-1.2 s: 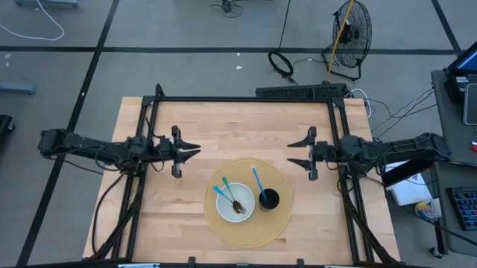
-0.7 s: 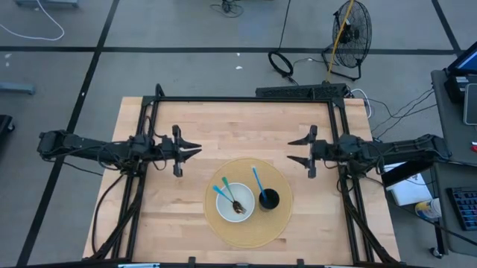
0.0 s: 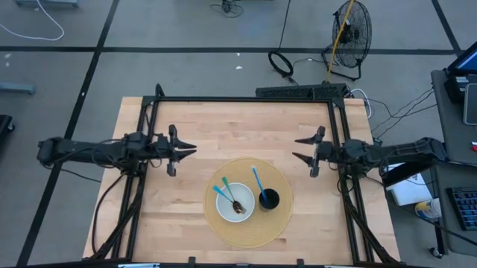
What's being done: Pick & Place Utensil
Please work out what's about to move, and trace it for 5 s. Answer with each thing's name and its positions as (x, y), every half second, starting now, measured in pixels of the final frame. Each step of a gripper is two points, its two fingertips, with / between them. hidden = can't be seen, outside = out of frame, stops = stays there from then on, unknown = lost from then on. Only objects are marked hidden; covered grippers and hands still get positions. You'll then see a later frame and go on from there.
robot's left gripper: (197, 147)/(197, 150) (188, 147)/(188, 150) (182, 147)/(182, 151) (184, 150)/(183, 153) (185, 155)/(184, 159) (186, 163)/(185, 166) (185, 160)/(185, 164) stops

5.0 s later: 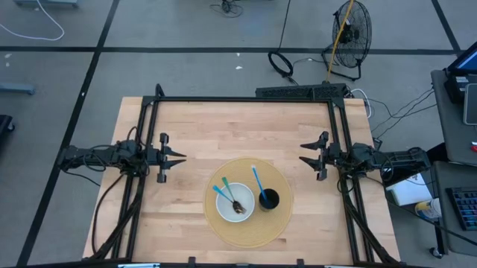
robot's right gripper: (298, 159)/(299, 148) (298, 159)/(299, 148) (299, 169)/(298, 158) stops

